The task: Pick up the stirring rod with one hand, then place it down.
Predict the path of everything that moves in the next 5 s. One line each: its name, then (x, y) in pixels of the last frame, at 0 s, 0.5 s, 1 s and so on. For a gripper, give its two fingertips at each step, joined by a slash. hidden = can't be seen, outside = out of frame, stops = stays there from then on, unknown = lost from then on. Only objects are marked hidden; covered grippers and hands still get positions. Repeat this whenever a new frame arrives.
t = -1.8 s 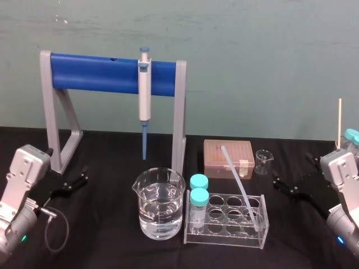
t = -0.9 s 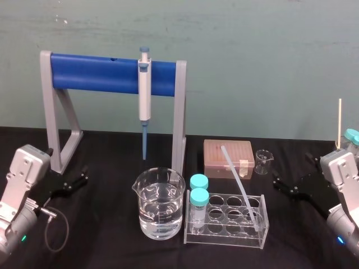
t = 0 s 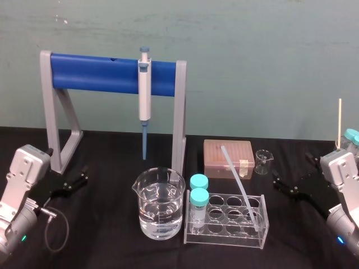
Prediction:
robot's right gripper: (274, 170)/(305, 154) (274, 170)/(305, 154) (274, 169)/(305, 154) (273, 153)/(306, 136) (250, 140)/(284, 118) (228, 142)/(260, 117) (216, 146)/(244, 124) (214, 151)/(240, 131) (211, 156)/(235, 138) (210, 161)/(234, 143) (212, 163)/(236, 146)

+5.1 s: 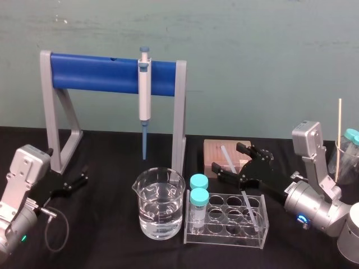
translucent white stirring rod: (240, 188) (240, 188) (241, 188) (242, 187) (244, 184) (246, 170) (254, 149) (265, 142) (279, 147) stops
robot's right gripper: (212, 163)/(236, 146) (213, 162)/(234, 146) (218, 158)/(229, 150) (224, 156)/(227, 154) (224, 156)/(227, 154) (230, 138)/(232, 136) (242, 114)/(245, 112) (255, 110)/(257, 108) (271, 116)/(274, 114) stops

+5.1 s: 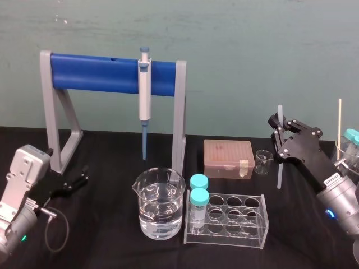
translucent white stirring rod: (280, 147) (280, 147) (280, 147) (280, 147) (280, 147) (280, 147) (280, 147) (280, 147) (275, 149) (265, 156) (255, 164)
robot's right gripper: (272, 115)/(275, 114) (272, 115)/(275, 114) (272, 115)/(275, 114) (272, 115)/(275, 114) (272, 115)/(275, 114) (272, 115)/(275, 114) (272, 115)/(275, 114) (272, 115)/(275, 114) (264, 116)/(267, 114) (248, 122)/(251, 120) (239, 133)/(242, 131)

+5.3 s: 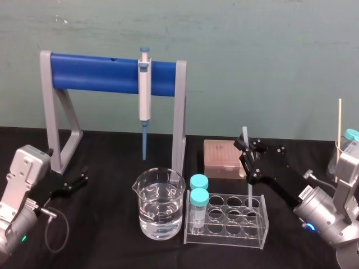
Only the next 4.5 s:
translucent white stirring rod: (248, 168) (248, 173) (248, 178) (246, 182) (243, 184) (241, 187) stops
robot's right gripper: (237, 138)/(239, 136) (234, 147)/(237, 145) (233, 152)/(235, 150) (234, 151)/(236, 149) (229, 152)/(237, 145) (223, 156)/(242, 140) (220, 159)/(245, 138) (258, 123)/(291, 109) (281, 151)/(312, 143) (280, 152)/(312, 145)

